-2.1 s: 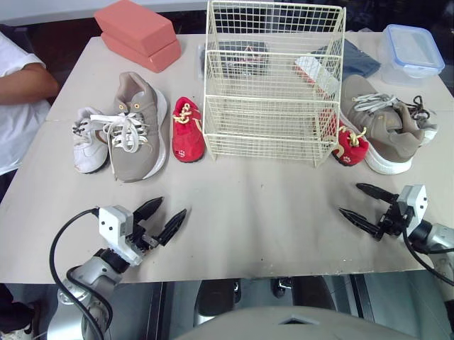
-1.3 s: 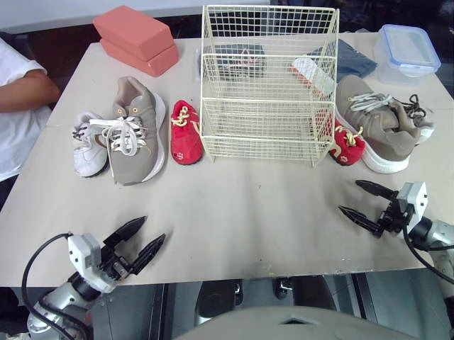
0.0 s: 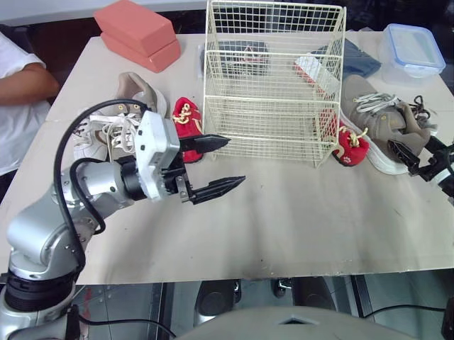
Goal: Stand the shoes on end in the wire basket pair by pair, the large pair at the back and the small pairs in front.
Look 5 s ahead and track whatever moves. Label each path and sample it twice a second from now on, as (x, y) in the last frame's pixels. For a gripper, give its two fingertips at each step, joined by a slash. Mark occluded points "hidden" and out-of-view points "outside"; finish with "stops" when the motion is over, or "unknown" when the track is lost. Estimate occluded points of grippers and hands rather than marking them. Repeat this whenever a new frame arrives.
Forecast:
large taupe sneaker: (382, 124) (380, 123) (410, 50) (306, 41) (264, 115) (259, 142) (260, 142) (260, 140) (260, 135) (271, 112) (281, 88)
left gripper: (231, 140)/(246, 177) (236, 134)/(251, 175) (232, 125)/(245, 166) (193, 81)/(207, 127) (167, 46)/(179, 98) (218, 89)/(218, 136) (244, 127)/(241, 167) (244, 128)/(244, 160) (241, 127)/(245, 147) (246, 112)/(251, 130) (251, 96)/(257, 112)
right gripper: (388, 140)/(420, 130) (397, 136)/(413, 131) (440, 88)/(445, 83) (369, 83)/(379, 65) (321, 118)/(330, 122) (303, 143)/(313, 140) (297, 144)/(307, 142) (297, 137)/(305, 142) (300, 118)/(305, 138) (303, 99)/(315, 106) (306, 80)/(325, 75)

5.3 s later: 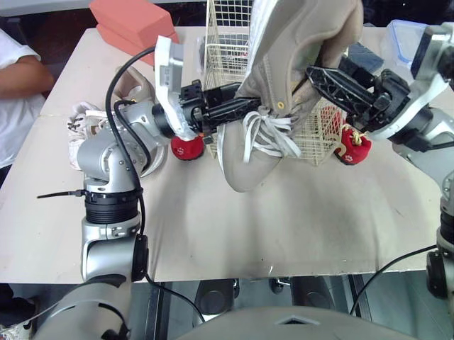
large taupe sneaker: (287, 74) (289, 74) (291, 74) (316, 4) (320, 4) (317, 29) (316, 40) (314, 42) (311, 43) stops
left gripper: (254, 86)/(261, 102) (249, 84)/(257, 107) (245, 82)/(253, 111) (212, 45)/(230, 76) (192, 46)/(217, 79) (183, 55)/(210, 88) (182, 60)/(207, 93) (178, 60)/(204, 93) (155, 59)/(183, 87) (124, 68)/(150, 82) (121, 88)/(139, 92)
right gripper: (307, 68)/(331, 57) (312, 68)/(328, 58) (317, 67)/(326, 59) outside outside (340, 6)/(348, 1) (345, 17)/(353, 12) (346, 16)/(373, 6) (335, 40)/(372, 19) (312, 90)/(343, 55) (294, 115)/(324, 75)

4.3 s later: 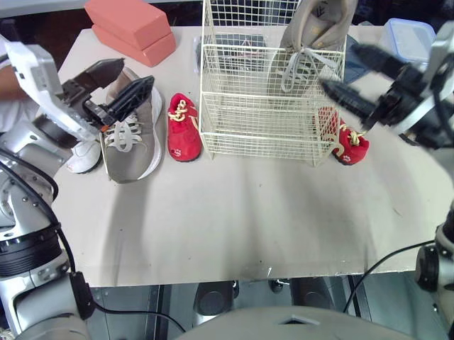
large taupe sneaker: (135, 128) (134, 128) (133, 127) (128, 128) (127, 128) (127, 128) (126, 129) (110, 110) (100, 46) (124, 4) hidden
left gripper: (125, 59)/(154, 77) (122, 80)/(144, 88) (119, 101)/(133, 99) (116, 115)/(126, 107) (114, 118)/(124, 111) (113, 121)/(122, 114) (111, 123)/(115, 118) (91, 105)/(94, 100) (60, 72)/(62, 67) outside outside
right gripper: (319, 80)/(351, 47) (301, 105)/(332, 67) (283, 130)/(312, 87) (273, 143)/(301, 98) (272, 142)/(302, 98) (272, 142)/(302, 98) (271, 142)/(302, 100) (270, 143)/(300, 99) (273, 132)/(305, 89) (284, 113)/(322, 72) (297, 98)/(339, 62)

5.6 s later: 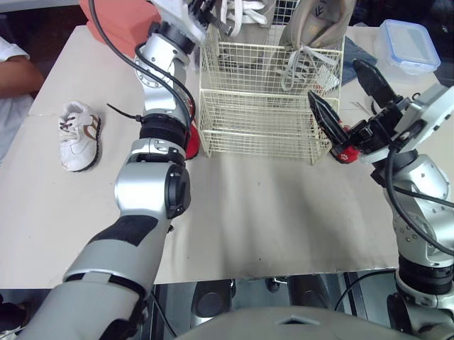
large taupe sneaker: (245, 14) (245, 30) (254, 39) (255, 41) (259, 42) (258, 41) (259, 41) (251, 41) stops
small red shoe: (343, 137) (343, 137) (343, 137) (343, 137) (343, 137) (344, 136) (349, 133) (359, 62) (287, 118) (271, 122) (275, 104)
left gripper: (216, 0)/(224, 0) (225, 9)/(233, 11) (193, 2)/(230, 8) (199, 0)/(240, 13) (227, 75)/(243, 109) (243, 114)/(251, 152) (252, 124)/(257, 163) (233, 101)/(241, 138) (218, 77)/(226, 116) (225, 77)/(234, 110) (238, 84)/(246, 107)
right gripper: (309, 91)/(353, 59) (309, 92)/(354, 61) (309, 92)/(354, 60) (313, 96)/(358, 63) (340, 135)/(377, 117) (351, 150)/(375, 142) (364, 149)/(377, 145) (383, 103)/(399, 96) (336, 134)/(339, 121) (315, 140)/(323, 116) (305, 135)/(323, 99)

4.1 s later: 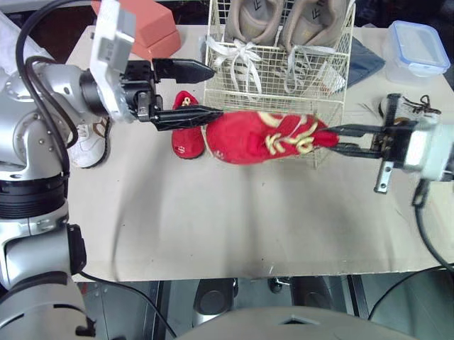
small red shoe: (268, 137) (272, 119) (275, 101) (279, 86) (279, 83) (278, 79) (302, 80) (322, 84) (319, 89) stops
left gripper: (216, 72)/(223, 113) (228, 79)/(236, 110) (240, 85)/(249, 107) (250, 90)/(259, 104) (252, 86)/(262, 102) (248, 76)/(262, 108) (239, 79)/(254, 110) (233, 83)/(249, 114) (236, 87)/(252, 119) (238, 90)/(253, 123) (203, 76)/(221, 103)
right gripper: (323, 144)/(323, 130) (313, 139)/(323, 113) (302, 134)/(323, 95) (296, 121)/(322, 80) (300, 85)/(317, 75) (303, 82)/(314, 72) (323, 81)/(332, 72) (338, 82)/(346, 74) (334, 88)/(342, 81) (324, 97)/(350, 82) (316, 110)/(350, 81)

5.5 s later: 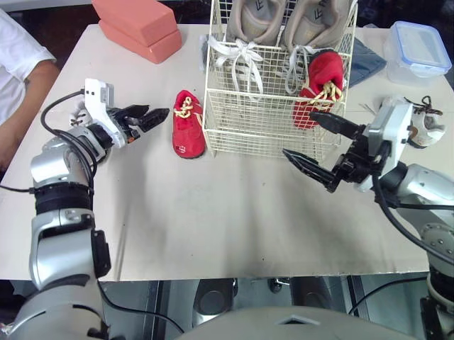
small red shoe: (186, 128) (197, 100) (208, 72) (218, 44) (232, 24) (259, 39) (285, 53) (305, 68) (300, 85) (295, 101) (284, 73)
left gripper: (150, 106)/(170, 110) (163, 78)/(181, 81) (177, 50)/(192, 52) (190, 22)/(203, 23) (206, 4)/(216, 4) (231, 22)/(242, 26) (257, 39)/(267, 47) (277, 56)/(286, 68) (275, 69)/(282, 85) (272, 82)/(277, 103) (259, 57)/(267, 67)
right gripper: (282, 149)/(309, 114) (286, 145)/(314, 110) (289, 141)/(319, 106) (292, 137)/(324, 102) (295, 130)/(328, 97) (298, 112)/(326, 88) (301, 94)/(325, 78) (303, 83)/(324, 74) (301, 103)/(321, 89) (299, 122)/(318, 105) (287, 120)/(315, 84)

